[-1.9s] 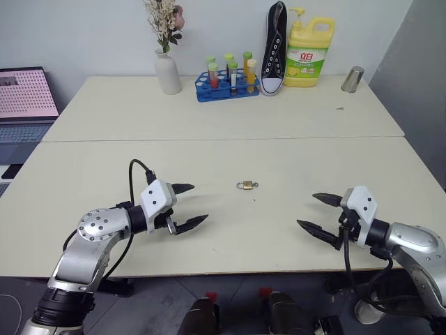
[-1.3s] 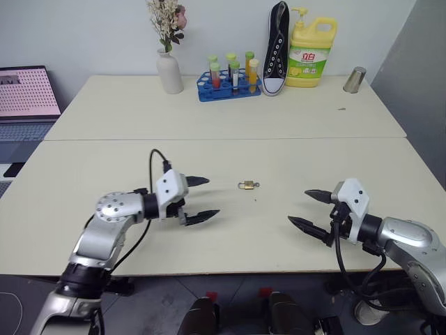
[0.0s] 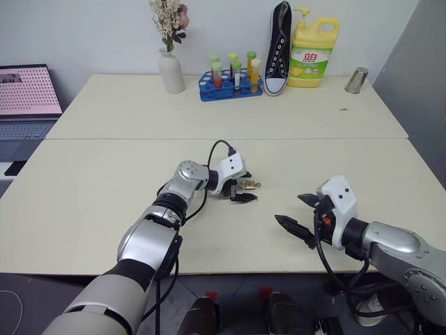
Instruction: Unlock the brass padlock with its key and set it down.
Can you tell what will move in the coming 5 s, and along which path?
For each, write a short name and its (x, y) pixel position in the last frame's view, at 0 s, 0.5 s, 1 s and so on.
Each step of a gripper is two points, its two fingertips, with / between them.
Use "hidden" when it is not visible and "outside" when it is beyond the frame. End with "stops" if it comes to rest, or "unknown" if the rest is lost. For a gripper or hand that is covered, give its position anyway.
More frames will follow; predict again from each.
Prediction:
brass padlock: (248, 185) (241, 192) (232, 200) (232, 199) (235, 200) (237, 201) (236, 204) (236, 204) (236, 204) (237, 207) (238, 206)
small metal key: (257, 185) (251, 191) (244, 199) (245, 197) (248, 200) (250, 201) (249, 204) (249, 204) (249, 204) (250, 207) (252, 206)
left gripper: (252, 175)/(258, 198) (249, 185)/(252, 200) (242, 193)/(243, 206) (243, 190)/(243, 203) (246, 192)/(246, 205) (249, 193)/(248, 206) (248, 197)/(247, 209) (247, 197)/(247, 209) (247, 197)/(247, 209) (249, 201)/(248, 212) (250, 200)/(249, 211)
right gripper: (297, 196)/(275, 216) (292, 193)/(272, 216) (285, 190)/(268, 217) (266, 190)/(252, 215) (255, 191)/(243, 214) (250, 198)/(245, 207) (250, 195)/(245, 209) (251, 195)/(246, 209) (249, 200)/(246, 205) (249, 204)/(248, 207) (251, 204)/(250, 206)

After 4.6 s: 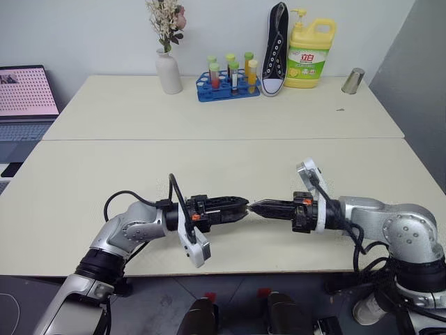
left gripper: (249, 202)/(248, 213) (250, 200)/(249, 211) (249, 201)/(248, 213) (249, 202)/(248, 213) (248, 200)/(247, 213) (247, 201)/(245, 216) (245, 196)/(244, 211) (243, 194)/(242, 203) (241, 192)/(240, 194) (241, 204)/(240, 207) (241, 208)/(241, 212)
right gripper: (249, 205)/(248, 208) (252, 204)/(251, 206) (259, 196)/(251, 210) (243, 195)/(237, 219) (240, 202)/(238, 210) (237, 204)/(236, 211) (239, 204)/(237, 211) (242, 204)/(240, 210) (246, 203)/(243, 209) stops

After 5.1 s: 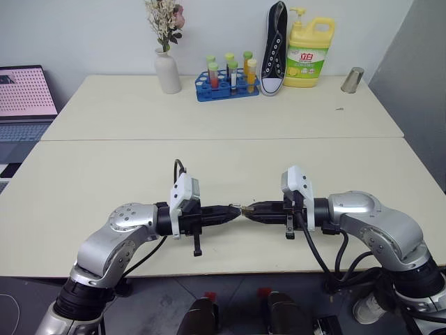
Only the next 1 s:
left gripper: (241, 209)/(241, 213) (233, 204)/(235, 222) (224, 197)/(227, 232)

